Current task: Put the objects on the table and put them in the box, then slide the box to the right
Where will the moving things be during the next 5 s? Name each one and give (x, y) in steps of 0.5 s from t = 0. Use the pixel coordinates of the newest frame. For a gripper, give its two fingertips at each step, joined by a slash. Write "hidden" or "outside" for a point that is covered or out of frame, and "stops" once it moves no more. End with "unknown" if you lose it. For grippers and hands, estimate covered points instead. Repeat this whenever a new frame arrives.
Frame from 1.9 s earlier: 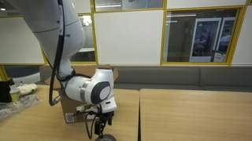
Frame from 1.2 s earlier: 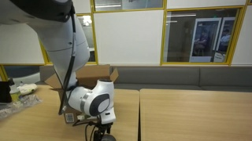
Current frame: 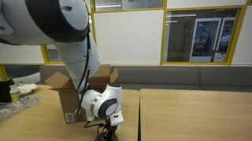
black tape roll: (106, 139) (110, 131) (113, 123) (117, 104) (116, 84) (111, 65) (104, 57) (98, 64) (92, 76) (95, 80) (95, 87)
gripper: outside/(112, 139) (112, 137)/(115, 133) (115, 121)/(117, 118) (120, 102)/(121, 98) (119, 82)/(119, 79) (112, 62)/(112, 59) (105, 52)/(105, 48) (95, 62)/(94, 59) (92, 73)/(92, 69) (96, 79)/(95, 76) (94, 87)/(94, 84)

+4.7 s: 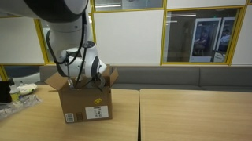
black tape roll: (96, 82) (94, 92) (93, 101) (99, 102) (105, 104) hidden hidden hidden hidden hidden hidden
open cardboard box: (85, 96) (86, 101) (87, 105) (89, 107) (90, 109) (91, 109) (99, 112) (106, 115) (114, 116) (125, 117) (127, 116)
gripper: (96, 81)/(95, 78) (92, 93)/(91, 91) (91, 104)/(90, 101) (98, 105)/(97, 102) (105, 104)/(104, 101) (110, 105)/(107, 99) (119, 112)/(115, 106) (132, 120)/(128, 114) (146, 122)/(141, 117) (158, 113)/(153, 108) (150, 85)/(146, 81)

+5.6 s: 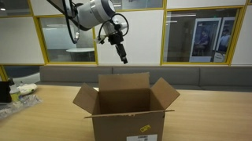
open cardboard box: (128, 116) (128, 116) (128, 116) (128, 116) (128, 116) (128, 116) (128, 116) (132, 116) (147, 115) (162, 115) (176, 114)
gripper: (127, 63)/(124, 62) (102, 61)/(100, 59) (80, 65)/(79, 62) (64, 80)/(65, 76) (53, 96)/(55, 91) (47, 112)/(50, 106) (55, 132)/(57, 125) outside/(78, 135) outside/(98, 133) (123, 139)/(119, 130) (143, 135)/(138, 126)

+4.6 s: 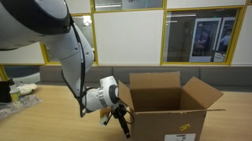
open cardboard box: (165, 115) (178, 114) (192, 114) (202, 114) stops
gripper: (127, 138)/(123, 129) (146, 134)/(141, 125) (160, 131)/(154, 122) (166, 118)/(160, 109) (146, 92)/(142, 86) (122, 75)/(119, 72) (108, 59)/(105, 60) (81, 46)/(77, 47) (36, 40)/(34, 43) outside outside

